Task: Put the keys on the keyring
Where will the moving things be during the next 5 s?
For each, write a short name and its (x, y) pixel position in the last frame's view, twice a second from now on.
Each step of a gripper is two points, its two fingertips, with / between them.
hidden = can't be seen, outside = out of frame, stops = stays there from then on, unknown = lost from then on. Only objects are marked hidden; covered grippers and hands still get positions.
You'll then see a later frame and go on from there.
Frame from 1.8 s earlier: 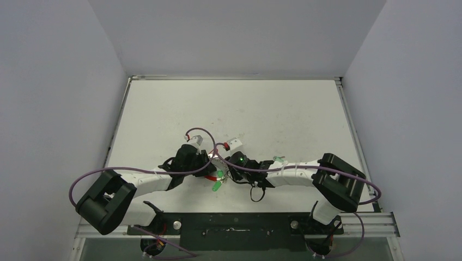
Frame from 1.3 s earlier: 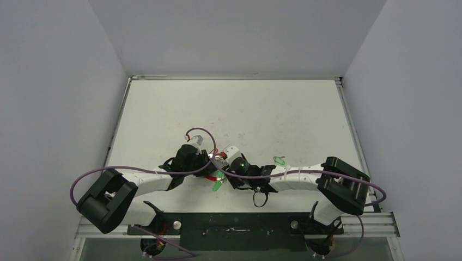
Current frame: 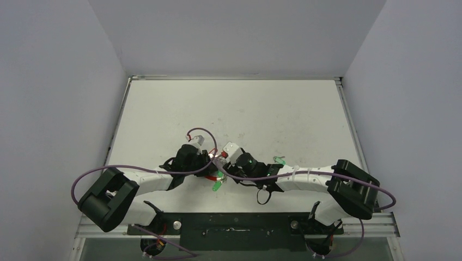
large metal keyring with red grip and tagged keys: (216, 172) (215, 174) (214, 176) (214, 177) (214, 179) (214, 181) (215, 182) (215, 184) (216, 184) (217, 184) (206, 187)
robot's left gripper: (213, 169)/(217, 169) (214, 173)/(216, 173) (201, 175)/(207, 174) (190, 182)/(199, 179) (200, 177)/(204, 176) (199, 169)/(208, 169) (196, 180)/(204, 179) (204, 175)/(208, 174) (200, 171)/(209, 170) (201, 182)/(206, 180) (205, 172)/(207, 171)
robot's right gripper: (231, 171)/(238, 163) (233, 181)/(236, 170) (224, 154)/(231, 145) (222, 170)/(228, 163) (223, 182)/(225, 179) (218, 173)/(223, 168) (223, 173)/(229, 168) (216, 187)/(218, 186) (223, 170)/(229, 166) (229, 182)/(235, 180) (214, 195)/(219, 193)

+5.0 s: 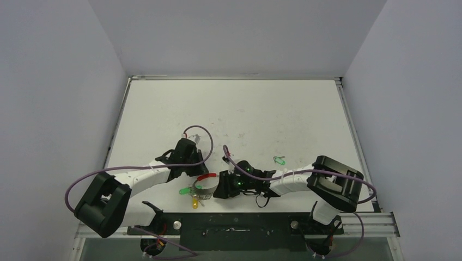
large metal keyring with red grip and tagged keys: (206, 187) (206, 187) (206, 187) (206, 187) (206, 187) (206, 187) (206, 187) (207, 187) (215, 186) (223, 185) (227, 185)
robot's left gripper: (205, 172)/(208, 171) (200, 165)/(208, 164) (194, 174)/(201, 173) (193, 170)/(200, 170) (193, 171)/(200, 170) (193, 171)/(200, 170) (193, 171)/(200, 170) (194, 170)/(201, 171) (203, 158)/(209, 163) (211, 162)/(215, 171) (223, 174)/(225, 183)
robot's right gripper: (214, 195)/(219, 193) (223, 181)/(229, 173) (233, 188)/(236, 179) (219, 207)/(219, 199) (218, 200)/(219, 195) (214, 197)/(215, 192) (215, 193)/(215, 191) (216, 187)/(216, 185) (226, 175)/(227, 173) (227, 172)/(227, 171) (227, 176)/(228, 175)

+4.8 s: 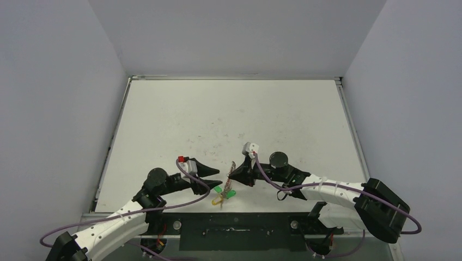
robot's left gripper: (219, 171)/(222, 180) (222, 172)/(224, 179) (225, 175)/(225, 178) (226, 177)/(227, 178) (224, 175)/(225, 180) (224, 175)/(225, 181) (227, 179)/(228, 183) (229, 181)/(229, 183) stops

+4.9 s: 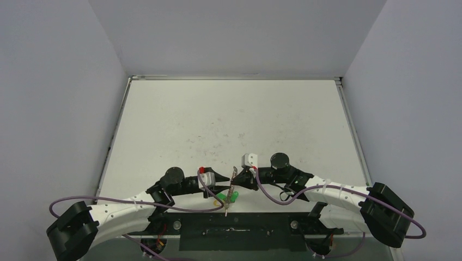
large metal keyring with red grip and tagged keys: (230, 190) (230, 190) (230, 190) (231, 191) (231, 191) (232, 191) (231, 186) (232, 186) (233, 185) (217, 196) (211, 200)
robot's left gripper: (230, 179)/(231, 185) (228, 177)/(229, 183) (230, 181)/(231, 184) (230, 182)/(230, 183) (229, 179)/(230, 183) (230, 181)/(230, 182) (229, 181)/(229, 182) (219, 169)/(225, 180) (211, 171)/(224, 177) (212, 169)/(224, 171) (196, 174)/(210, 174)
robot's right gripper: (231, 183)/(231, 181) (230, 185)/(230, 183) (230, 185)/(230, 183) (230, 184)/(230, 183) (229, 185)/(229, 183) (230, 185)/(230, 182) (232, 185)/(233, 178) (236, 173)/(244, 158) (244, 179)/(256, 175) (217, 191)/(224, 188) (218, 182)/(225, 178)

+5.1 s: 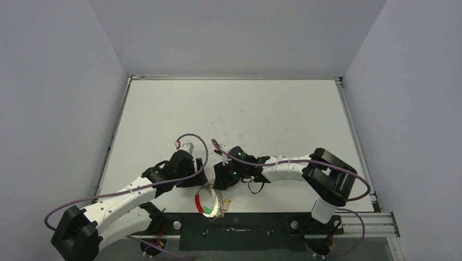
large metal keyring with red grip and tagged keys: (211, 200) (210, 200) (211, 198) (213, 195) (216, 191) (217, 188) (217, 188) (217, 188) (218, 187) (214, 185) (214, 185)
robot's left gripper: (191, 181)/(206, 180) (192, 187)/(202, 186) (193, 185)/(203, 184) (211, 170)/(213, 170) (210, 164)/(217, 166) (205, 169)/(212, 175) (204, 167)/(211, 174) (199, 179)/(206, 180) (208, 173)/(211, 174) (211, 161)/(218, 165) (202, 163)/(210, 168)
robot's right gripper: (215, 187)/(221, 183) (213, 182)/(214, 182) (223, 172)/(225, 171) (224, 194)/(225, 193) (236, 180)/(238, 178) (235, 177)/(236, 174) (233, 175)/(233, 172) (229, 188)/(229, 185) (222, 200)/(222, 197) (213, 193)/(213, 188) (234, 182)/(236, 171)

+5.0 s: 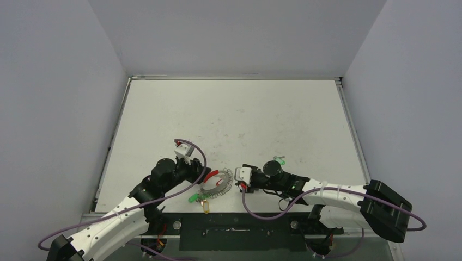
robot's left gripper: (202, 164)/(210, 168) (201, 165)/(210, 169) (201, 165)/(210, 169) (201, 166)/(210, 170) (201, 166)/(210, 170) (201, 166)/(210, 170) (201, 170)/(209, 173) stops
robot's right gripper: (235, 183)/(236, 172) (235, 192)/(234, 185) (233, 187)/(233, 180) (230, 189)/(229, 184) (228, 185)/(228, 183) (230, 180)/(230, 177) (233, 176)/(238, 158) (237, 161)/(252, 142) (235, 190)/(237, 171) (228, 181)/(228, 173) (229, 181)/(228, 179)

